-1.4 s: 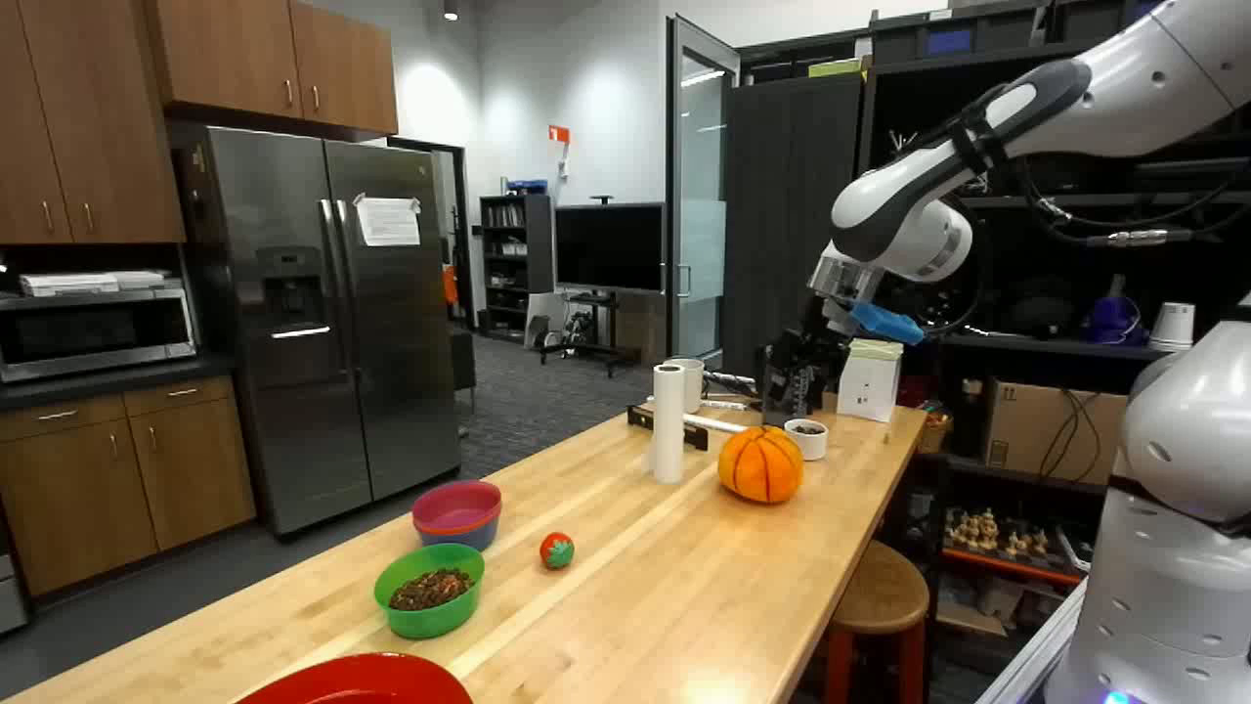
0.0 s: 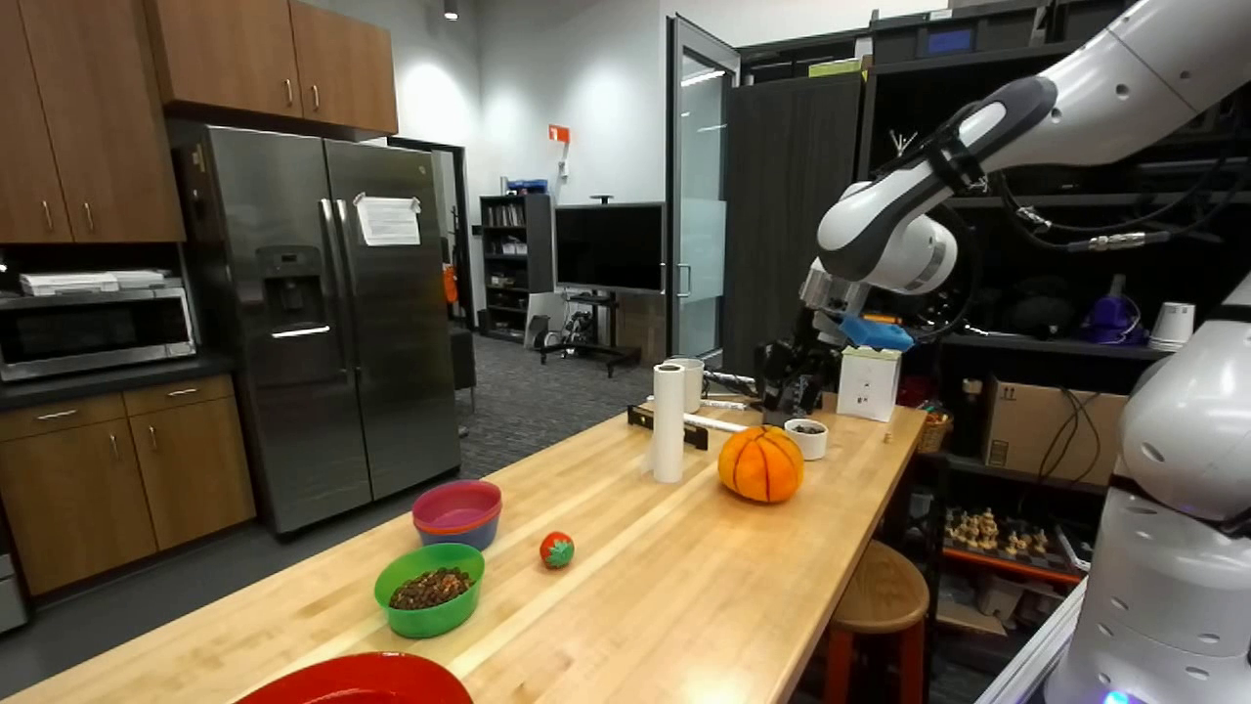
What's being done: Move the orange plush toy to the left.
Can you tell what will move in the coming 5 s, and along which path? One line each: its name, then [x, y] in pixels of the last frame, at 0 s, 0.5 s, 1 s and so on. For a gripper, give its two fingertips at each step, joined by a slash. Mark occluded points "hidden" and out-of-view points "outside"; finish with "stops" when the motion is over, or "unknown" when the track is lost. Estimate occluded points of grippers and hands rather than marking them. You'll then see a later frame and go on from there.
orange plush basketball: [760, 465] [760, 465] [759, 467] [756, 470] [742, 473] [728, 477] [708, 485] [674, 505] [626, 534] [584, 563] [561, 585]
gripper: [802, 411]/[770, 412] [794, 426]/[761, 430] [785, 439]/[752, 446] [771, 455]/[755, 460] [759, 455]/[755, 456] [747, 454]/[744, 455] [720, 465]/[718, 466] [688, 480]/[686, 481] [639, 508]/[637, 511] [593, 532]/[591, 535] [573, 546]/[572, 549]

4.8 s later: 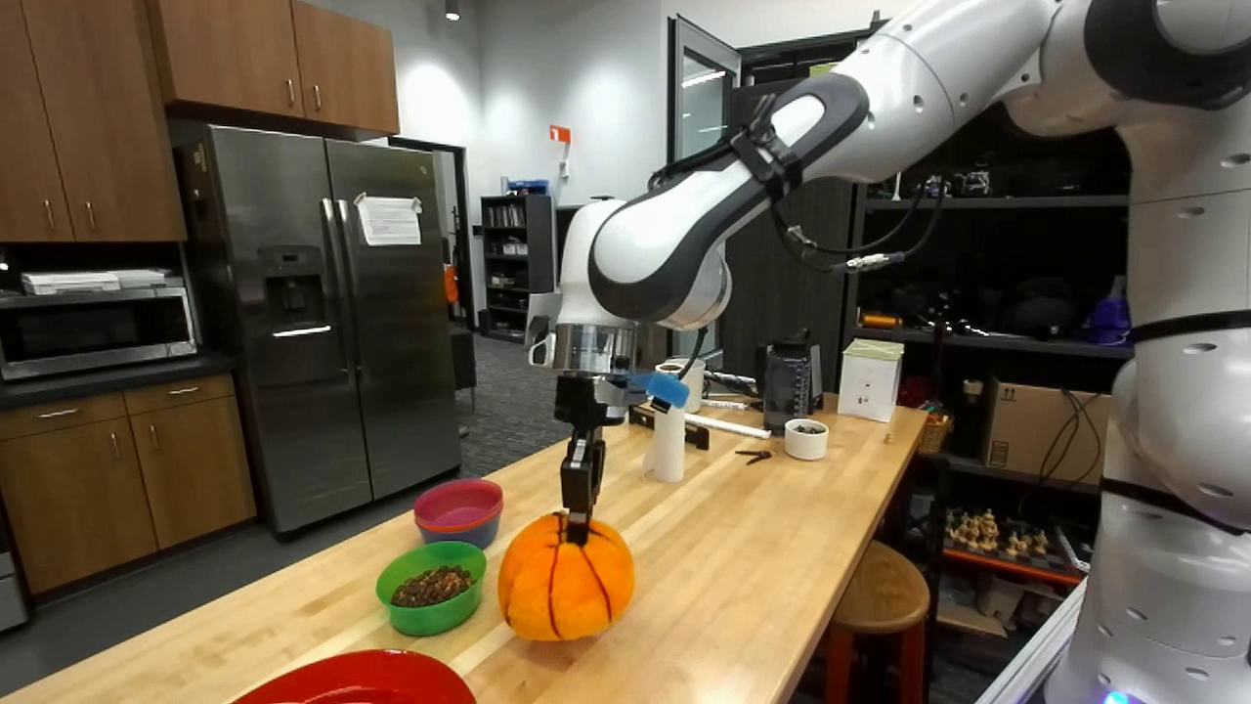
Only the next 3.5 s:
orange plush basketball: [565, 579] [556, 595] [559, 608] [557, 608] [581, 638] stops
gripper: [580, 543]/[578, 546] [570, 556]/[569, 559] [573, 568]/[572, 571] [570, 566]/[570, 569] [569, 559]/[567, 570] [572, 533]/[568, 558] [587, 487]/[576, 508] [615, 459]/[602, 478]

